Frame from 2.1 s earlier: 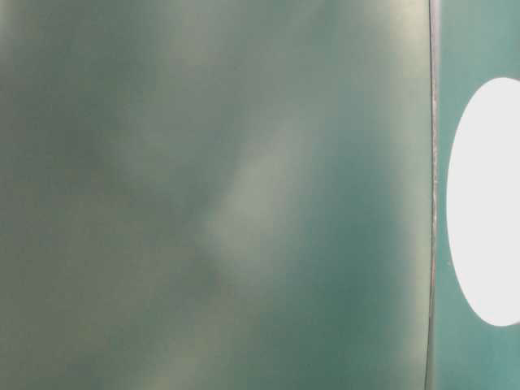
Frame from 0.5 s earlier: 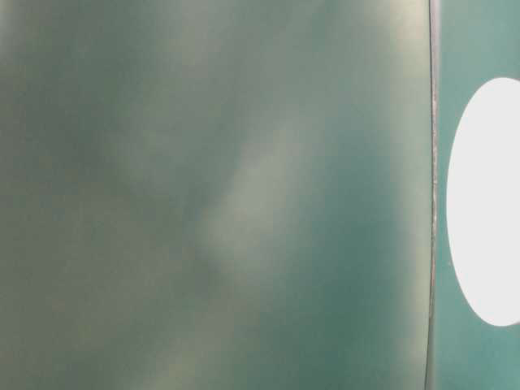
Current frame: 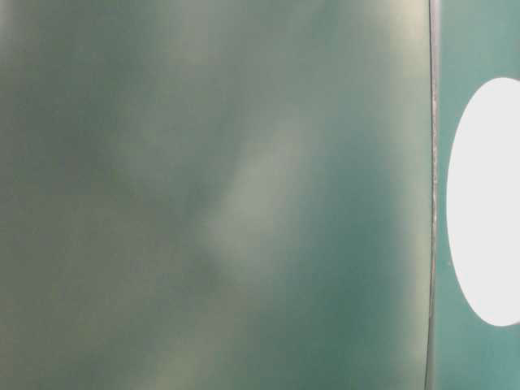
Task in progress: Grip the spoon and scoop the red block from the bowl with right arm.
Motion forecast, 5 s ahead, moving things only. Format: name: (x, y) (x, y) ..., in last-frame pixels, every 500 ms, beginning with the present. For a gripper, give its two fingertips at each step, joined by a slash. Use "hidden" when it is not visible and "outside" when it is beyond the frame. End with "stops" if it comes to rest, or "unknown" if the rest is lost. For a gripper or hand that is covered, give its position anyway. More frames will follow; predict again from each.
red plastic spoon: hidden hidden (456, 41) (368, 48) (368, 76) (399, 110) (475, 106) (490, 112) (488, 148) (485, 185) (476, 204)
black robot gripper: outside outside outside outside outside (350, 73)/(353, 69) (428, 86)/(431, 83) (460, 100)/(462, 97) (460, 136)/(462, 133) (458, 172)/(460, 169) (442, 184)/(444, 180)

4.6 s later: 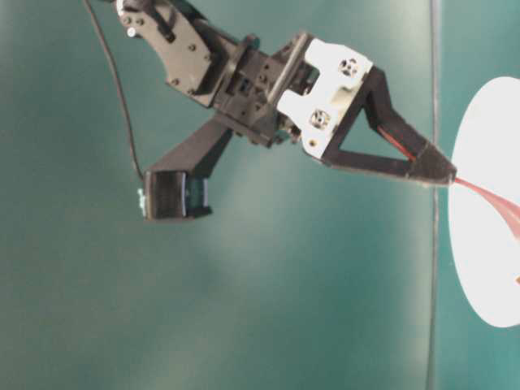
red plastic spoon: (483, 193) (474, 207) (466, 222) (455, 216) (419, 183) (407, 153) (400, 144) (356, 143) (337, 143) (328, 145) (319, 146)
orange-red block: (518, 280) (505, 287) (492, 294) (480, 282) (435, 249) (415, 216) (405, 207) (358, 206) (339, 207) (331, 208) (322, 210)
black robot gripper: (453, 178)/(455, 175) (439, 185)/(441, 182) (425, 193)/(428, 189) (414, 185)/(417, 181) (384, 148)/(388, 144) (377, 111)/(382, 108) (374, 100)/(379, 97) (329, 96)/(334, 93) (309, 96)/(315, 94) (299, 98)/(305, 95) (289, 100)/(296, 97)

